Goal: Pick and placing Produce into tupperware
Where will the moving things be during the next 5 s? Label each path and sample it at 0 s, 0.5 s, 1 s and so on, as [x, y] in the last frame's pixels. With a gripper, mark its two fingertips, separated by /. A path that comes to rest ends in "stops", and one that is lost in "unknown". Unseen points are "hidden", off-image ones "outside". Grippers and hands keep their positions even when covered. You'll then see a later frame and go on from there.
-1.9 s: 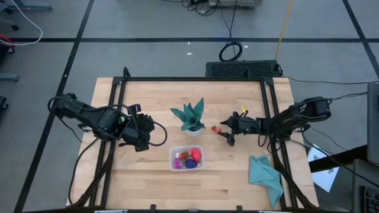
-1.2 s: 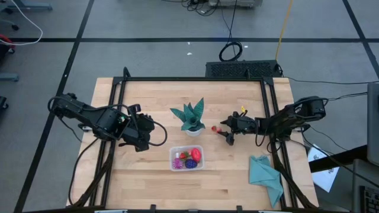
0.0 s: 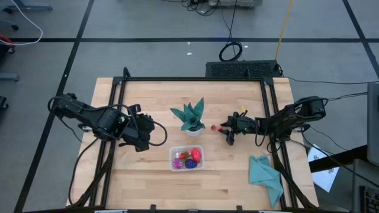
small pink toy fruit: [220, 128] [222, 129] [224, 131] [225, 135] [227, 142] [229, 146] [230, 147] [230, 151] [230, 154] stops
small red toy strawberry: [213, 127] [215, 126] [217, 126] [218, 130] [219, 137] [221, 141] [223, 143] [222, 147] stops
robot's right gripper: [218, 130]/[220, 125] [219, 130]/[219, 127] [223, 132]/[224, 129] [224, 136]/[225, 133] [225, 143]/[226, 141] [228, 148]/[228, 145] [229, 149]/[229, 146] [228, 153]/[229, 150] [230, 157]/[230, 154] stops

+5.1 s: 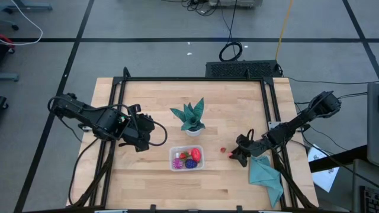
robot's right gripper: [229, 157]/[230, 154] [228, 156]/[229, 153] [229, 158]/[230, 154] [228, 158]/[230, 154] [228, 157]/[229, 155] [227, 158]/[228, 155] [226, 158]/[227, 154] [224, 156]/[224, 151] [224, 153]/[225, 148] [222, 155]/[223, 150] [223, 158]/[223, 152]

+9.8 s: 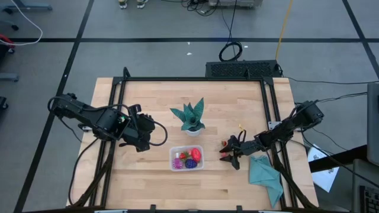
small pink toy fruit: [224, 154] [224, 154] [224, 154] [224, 154] [224, 154] [223, 153] [219, 154] [210, 157] [201, 159] [195, 163] [195, 164]
robot's right gripper: [226, 158]/[226, 152] [227, 157]/[227, 151] [224, 158]/[224, 151] [223, 157]/[223, 150] [223, 156]/[223, 150] [223, 155]/[223, 152] [219, 156]/[218, 152] [205, 155]/[205, 151] [200, 157]/[200, 153] [193, 169]/[193, 165] [195, 165]/[195, 161]

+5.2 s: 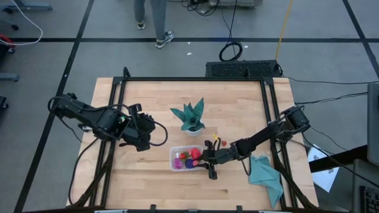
robot's right gripper: [195, 165]/[195, 161] [196, 167]/[195, 160] [196, 164]/[195, 156] [216, 155]/[216, 148] [221, 150]/[223, 144] [224, 147]/[225, 140] [222, 147]/[224, 140] [226, 144]/[228, 137] stops

